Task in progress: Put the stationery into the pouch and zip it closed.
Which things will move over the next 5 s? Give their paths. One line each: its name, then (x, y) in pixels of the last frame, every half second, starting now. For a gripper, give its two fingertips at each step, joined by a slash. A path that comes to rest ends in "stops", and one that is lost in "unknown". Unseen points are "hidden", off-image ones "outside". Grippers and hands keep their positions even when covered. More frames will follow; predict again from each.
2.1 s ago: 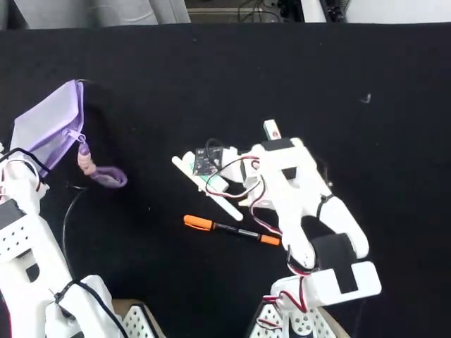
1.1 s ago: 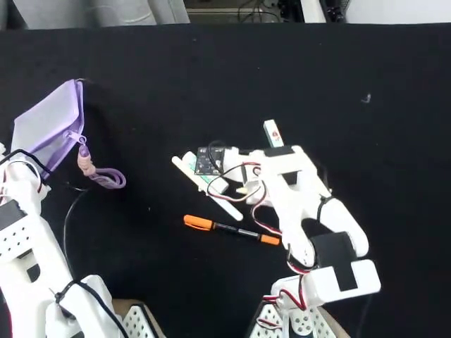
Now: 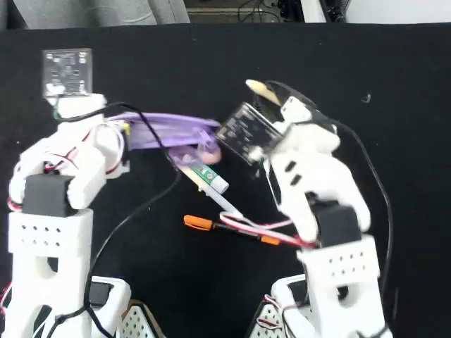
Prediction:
purple mesh zipper pouch: (166, 131) (172, 131) (176, 131) (173, 135) (171, 138) (173, 136) (174, 134) (153, 126) (126, 117) (87, 114) (46, 112)
cream pen: (266, 94) (253, 91) (238, 91) (219, 100) (201, 110) (187, 122) (174, 135) (146, 132) (115, 125) (76, 125) (36, 127)
left gripper: (125, 128)/(126, 135) (132, 128)/(134, 135) (138, 128)/(139, 135) (136, 133)/(138, 140) (135, 137)/(137, 144) (136, 134)/(137, 142) (136, 132)/(137, 139) (115, 128)/(117, 135) (89, 123)/(92, 130) (54, 126)/(57, 132) (16, 131)/(20, 137)
right gripper: (256, 95)/(267, 83) (242, 85)/(257, 76) (229, 79)/(247, 72) (216, 85)/(236, 79) (202, 92)/(223, 86) (181, 107)/(204, 91) (160, 122)/(186, 96) (163, 139)/(192, 105) (172, 157)/(204, 115) (178, 171)/(212, 131) (183, 184)/(218, 149)

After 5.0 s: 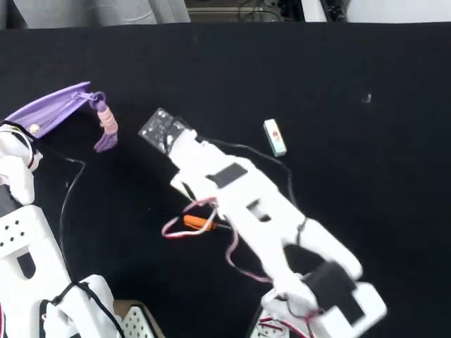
purple mesh zipper pouch: (46, 112) (46, 112) (46, 112) (46, 112) (46, 112) (46, 112) (51, 112) (94, 111) (146, 117) (153, 119) (155, 123)
cream pen: (36, 127) (36, 127) (36, 127) (36, 127) (36, 127) (36, 127) (41, 127) (84, 122) (136, 123) (140, 125) (141, 131)
white and pale blue pen: hidden hidden hidden (214, 185) hidden hidden (225, 173) (237, 152) (237, 101) (217, 72) (191, 67)
left gripper: (16, 131)/(20, 137) (16, 131)/(20, 137) (16, 131)/(20, 137) (16, 131)/(20, 137) (16, 131)/(20, 137) (16, 131)/(20, 137) (21, 130)/(26, 135) (60, 120)/(64, 126) (110, 116)/(112, 123) (115, 117)/(117, 124) (116, 123)/(118, 130)
right gripper: (183, 184)/(218, 149) (185, 187)/(214, 158) (183, 176)/(204, 156) (192, 166)/(202, 158) (190, 166)/(199, 159) (188, 167)/(197, 160) (199, 158)/(208, 151) (219, 123)/(229, 117) (222, 64)/(236, 59) (205, 32)/(226, 27) (179, 25)/(201, 18)

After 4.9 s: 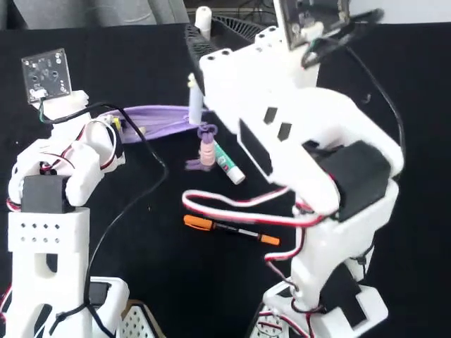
purple mesh zipper pouch: (155, 123) (155, 124) (155, 124) (155, 124) (137, 115) (93, 108) (74, 106) (62, 105) (51, 104) (51, 104) (68, 106)
cream pen: (141, 130) (142, 132) (142, 132) (142, 133) (126, 124) (82, 119) (65, 118) (54, 117) (44, 117) (44, 117) (57, 118)
white and pale blue pen: (199, 66) (159, 70) (162, 89) (157, 123) (136, 121) (92, 116) (74, 114) (64, 113) (54, 111) (54, 111) (68, 113)
orange and black marker: (231, 230) (231, 230) (231, 230) (231, 230) (231, 230) (231, 230) (231, 230) (231, 230) (231, 230) (238, 227) (254, 199)
left gripper: (116, 123)/(118, 130) (116, 123)/(118, 130) (116, 123)/(118, 130) (116, 123)/(118, 130) (98, 117)/(100, 124) (54, 116)/(57, 122) (36, 116)/(40, 122) (26, 117)/(30, 123) (16, 118)/(20, 124) (16, 118)/(20, 124) (30, 115)/(34, 122)
right gripper: (188, 25)/(211, 17) (144, 28)/(164, 20) (152, 59)/(172, 51) (153, 98)/(182, 74) (165, 107)/(209, 70) (187, 143)/(228, 100) (192, 175)/(226, 136) (193, 203)/(218, 172) (194, 232)/(211, 208) (205, 222)/(211, 210) (224, 184)/(233, 175)

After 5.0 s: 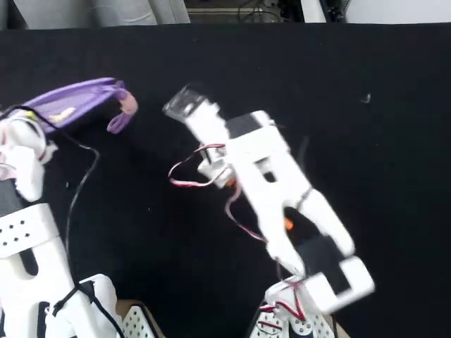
purple mesh zipper pouch: (68, 106) (105, 116) (142, 126) (165, 131) (164, 129) (164, 128) (168, 136) (160, 133) (109, 119) (68, 114) (61, 115)
cream pen: (57, 118) (96, 126) (135, 135) (158, 139) (155, 136) (153, 134) (153, 140) (147, 138) (98, 129) (61, 127) (55, 129)
white and pale blue pen: (68, 113) (106, 123) (144, 133) (166, 138) (164, 135) (162, 132) (163, 140) (156, 136) (108, 125) (70, 122) (63, 124)
orange and black marker: (254, 199) (244, 157) (235, 114) (220, 95) (194, 111) (170, 127) (167, 141) (165, 137) (118, 121) (79, 116) (72, 118)
left gripper: (30, 115)/(34, 122) (67, 120)/(70, 127) (105, 125)/(106, 132) (127, 127)/(128, 134) (126, 125)/(128, 132) (126, 125)/(128, 132) (127, 128)/(128, 135) (118, 126)/(120, 134) (70, 122)/(73, 129) (30, 122)/(33, 129) (23, 124)/(26, 130)
right gripper: (224, 184)/(233, 175) (218, 146)/(233, 134) (212, 109)/(233, 94) (199, 93)/(222, 76) (176, 111)/(195, 93) (155, 129)/(170, 112) (158, 149)/(176, 130) (174, 142)/(201, 116) (191, 139)/(223, 110) (203, 154)/(236, 126) (210, 161)/(238, 138)

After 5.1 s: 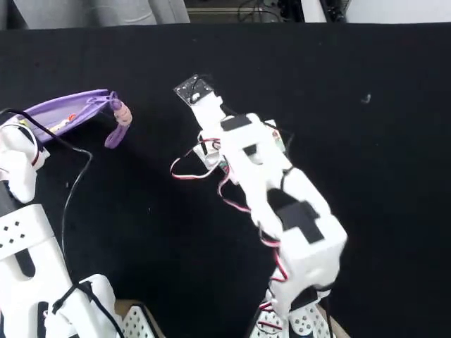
purple mesh zipper pouch: (61, 115) (61, 115) (105, 119) (149, 129) (161, 133) (161, 133) (161, 134) (160, 132) (158, 130) (160, 129) (156, 128)
cream pen: (55, 129) (55, 129) (94, 130) (136, 138) hidden hidden hidden hidden hidden hidden hidden
white and pale blue pen: (63, 124) (63, 124) (105, 126) (147, 137) hidden hidden hidden hidden hidden hidden hidden
orange and black marker: (72, 118) (72, 118) (113, 122) (157, 134) hidden hidden hidden hidden hidden hidden hidden
green and white glue stick: (225, 161) (228, 159) (243, 134) (250, 81) (217, 64) (182, 82) (173, 98) (164, 111) (154, 118) (155, 109) (154, 120)
left gripper: (23, 124)/(26, 130) (23, 124)/(26, 130) (63, 122)/(66, 129) (105, 126)/(108, 133) (118, 124)/(120, 131) (118, 124)/(120, 131) (118, 124)/(120, 131) (118, 123)/(120, 130) (118, 123)/(119, 130) (120, 121)/(121, 128) (115, 121)/(117, 128)
right gripper: (211, 161)/(237, 139) (214, 154)/(231, 142) (230, 127)/(244, 119) (232, 74)/(255, 64) (195, 56)/(223, 44) (162, 70)/(188, 58) (156, 86)/(181, 74) (145, 100)/(169, 86) (135, 108)/(156, 92) (138, 102)/(156, 87) (143, 99)/(167, 75)

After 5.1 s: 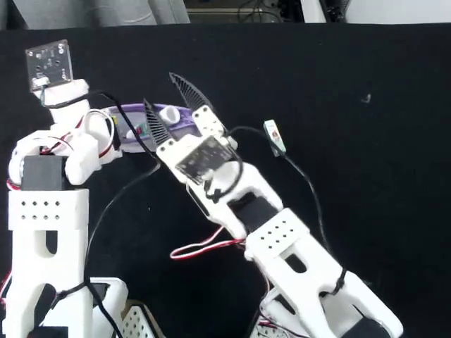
purple mesh zipper pouch: (155, 128) (135, 123) (138, 120) (141, 116) (144, 113) (144, 113) (144, 113) (144, 113) (144, 113) (148, 114) (155, 117)
green and white glue stick: (154, 123) (120, 123) hidden hidden hidden hidden hidden hidden hidden hidden hidden
white and mint eraser: (275, 138) (275, 138) (275, 138) (275, 138) (275, 138) hidden hidden hidden hidden (263, 49) (267, 55)
left gripper: (113, 120)/(116, 127) (93, 118)/(96, 125) (93, 111)/(96, 119) (94, 105)/(97, 112) (94, 99)/(97, 106) (94, 100)/(97, 107) (94, 101)/(97, 108) (94, 101)/(97, 108) (94, 101)/(97, 108) (102, 102)/(105, 109) (114, 104)/(116, 111)
right gripper: (144, 99)/(170, 73) (172, 77)/(191, 57) (203, 90)/(225, 75) (234, 103)/(259, 93) (265, 116)/(293, 111) (267, 124)/(288, 120) (268, 126)/(284, 122) (271, 99)/(287, 96) (273, 73)/(290, 69) (247, 49)/(273, 40) (247, 53)/(275, 42)

